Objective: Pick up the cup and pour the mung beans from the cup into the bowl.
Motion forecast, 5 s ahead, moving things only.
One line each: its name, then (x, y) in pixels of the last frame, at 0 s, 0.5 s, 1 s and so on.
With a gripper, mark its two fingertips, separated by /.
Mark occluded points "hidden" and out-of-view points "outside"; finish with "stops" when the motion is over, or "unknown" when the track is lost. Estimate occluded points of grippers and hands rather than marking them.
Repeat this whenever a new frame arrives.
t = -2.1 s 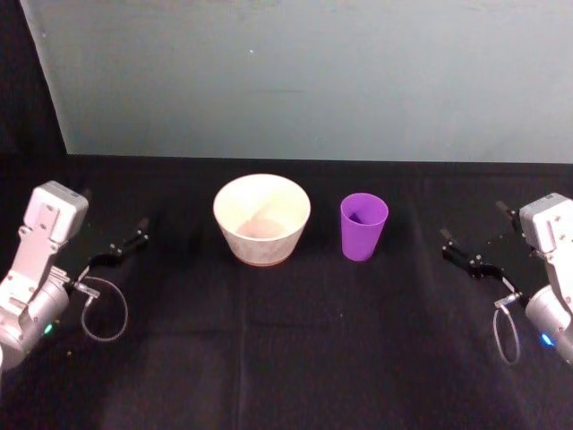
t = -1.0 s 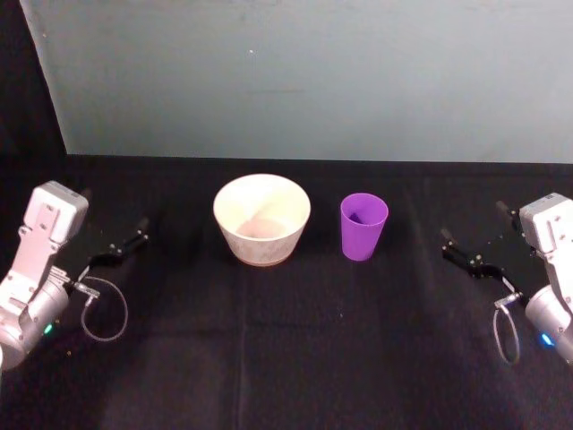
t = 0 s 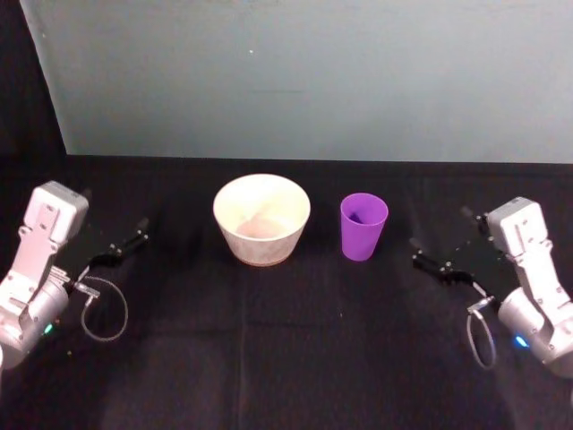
purple plastic cup: (363, 226) (363, 226) (363, 226) (363, 225) (358, 226) (362, 217) (370, 195) (373, 187) (373, 184) stops
robot's right gripper: (411, 240)/(460, 210) (367, 247)/(411, 217) (349, 237)/(391, 210) (334, 232)/(374, 206) (330, 229)/(366, 208) (337, 222)/(367, 205) (345, 194)/(377, 178) (347, 181)/(380, 166) stops

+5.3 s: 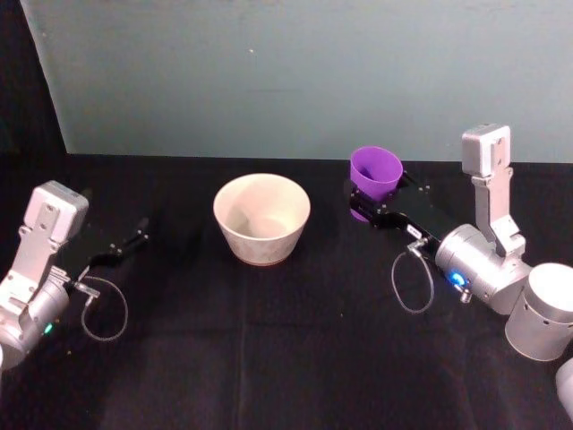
purple plastic cup: (373, 183) (373, 183) (373, 183) (373, 183) (373, 183) (373, 183) (371, 179) (357, 175) (339, 170) (328, 169) (316, 169)
robot's right gripper: (347, 182)/(379, 167) (347, 182)/(379, 167) (347, 181)/(379, 167) (347, 181)/(379, 167) (347, 181)/(379, 167) (347, 182)/(379, 167) (344, 181)/(377, 164) (335, 184)/(366, 158) (324, 181)/(348, 146) (313, 186)/(329, 147) (302, 188)/(310, 147)

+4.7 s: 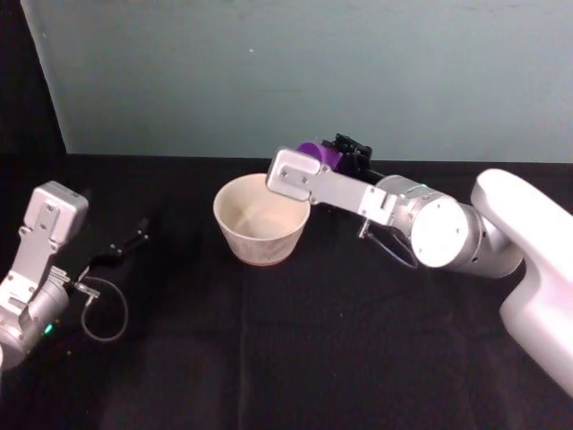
purple plastic cup: (324, 168) (311, 169) (309, 168) (307, 164) (304, 159) (298, 167) (293, 173) (288, 176) (284, 179) (284, 178) (286, 173)
green mung beans: hidden hidden hidden hidden (309, 168) (301, 176) (293, 183) (280, 192) (266, 207) (263, 214) (261, 220)
robot's right gripper: (309, 186)/(322, 146) (300, 188)/(304, 148) (298, 185)/(299, 144) (298, 182)/(295, 142) (296, 178)/(292, 137) (293, 184)/(288, 145) (287, 192)/(279, 154) (283, 194)/(273, 158) (280, 197)/(269, 161) (280, 197)/(268, 161) (284, 190)/(270, 155)

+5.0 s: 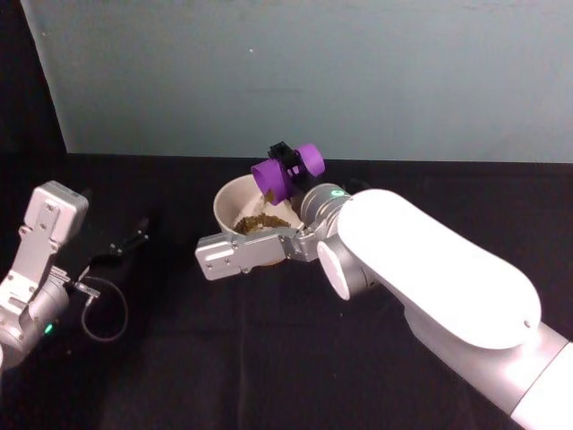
purple plastic cup: (286, 173) (286, 169) (282, 170) (277, 171) (273, 170) (274, 168) (297, 161) (325, 165) (352, 178) (365, 191) (359, 201)
robot's right gripper: (284, 190)/(270, 155) (285, 187)/(268, 153) (284, 188)/(263, 157) (285, 185)/(257, 161) (281, 180)/(246, 167) (284, 178)/(249, 165) (295, 172)/(275, 142) (317, 178)/(322, 140) (338, 191)/(364, 157) (341, 201)/(373, 178) (335, 205)/(367, 187)

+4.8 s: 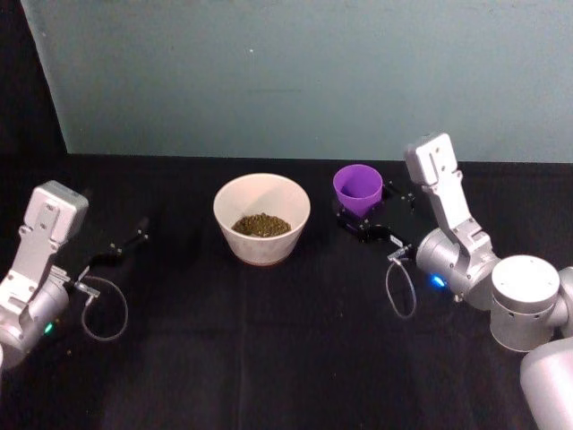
purple plastic cup: (357, 197) (359, 206) (357, 214) (357, 224) stops
robot's right gripper: (335, 203)/(366, 183) (336, 210)/(368, 194) (332, 213)/(364, 197) (330, 210)/(372, 189) (340, 185)/(385, 164) (367, 173)/(414, 155) (415, 170)/(465, 157) (418, 193)/(468, 180) stops

